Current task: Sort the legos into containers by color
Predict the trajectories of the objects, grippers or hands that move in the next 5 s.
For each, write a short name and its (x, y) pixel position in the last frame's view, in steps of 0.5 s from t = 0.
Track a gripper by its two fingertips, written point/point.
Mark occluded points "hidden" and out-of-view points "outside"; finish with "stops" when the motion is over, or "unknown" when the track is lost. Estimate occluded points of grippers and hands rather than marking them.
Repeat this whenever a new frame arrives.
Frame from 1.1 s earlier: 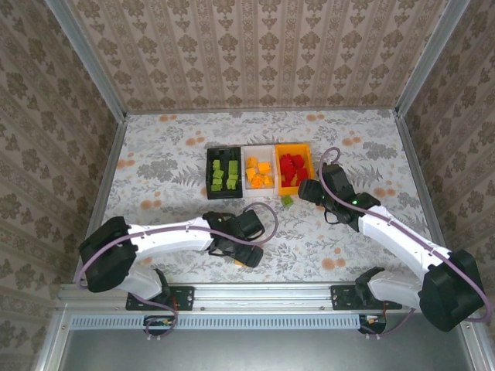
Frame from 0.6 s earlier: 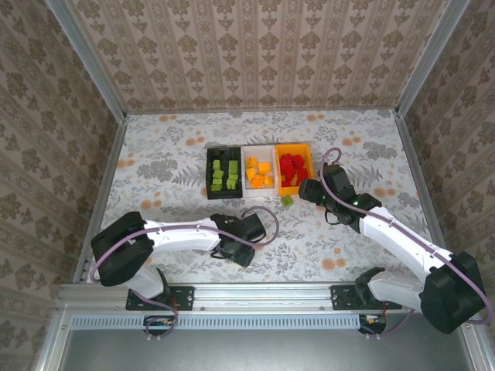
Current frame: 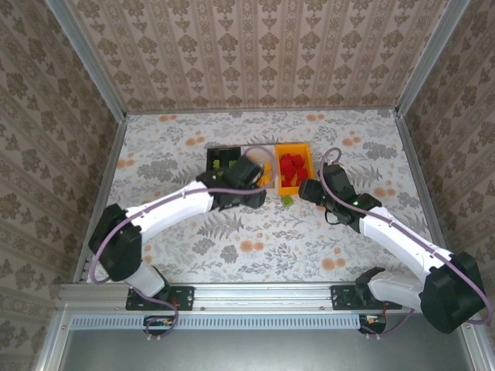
green lego brick: (287, 201) (287, 201) (287, 201) hidden hidden hidden hidden (227, 170) stops
robot's left gripper: (249, 194)/(260, 197) (260, 163)/(270, 166) (252, 158)/(277, 163) (242, 185)/(268, 193) (218, 197)/(245, 201) (196, 214)/(223, 214) (187, 223)/(214, 220) (183, 216)/(211, 214) (173, 174)/(203, 172) (141, 167)/(169, 164) (144, 180)/(171, 178)
robot's right gripper: (305, 186)/(324, 191) (305, 186)/(324, 191) (298, 189)/(317, 193) (279, 202)/(297, 201) (278, 203)/(289, 201) (252, 196)/(259, 194) (218, 165)/(227, 163) (222, 158)/(241, 155) (272, 159)/(301, 159) (307, 159)/(335, 166) (325, 159)/(354, 167)

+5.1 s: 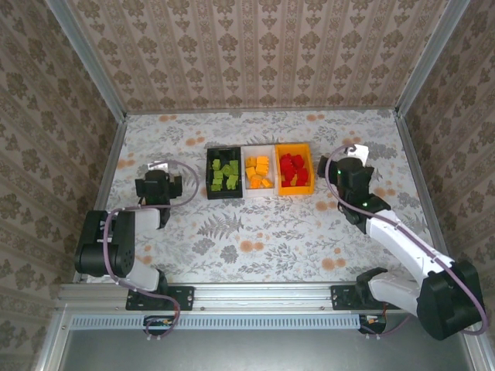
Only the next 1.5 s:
robot's right gripper: (329, 158)/(358, 165) (345, 167)/(374, 172) (336, 171)/(363, 174) (337, 169)/(364, 172)

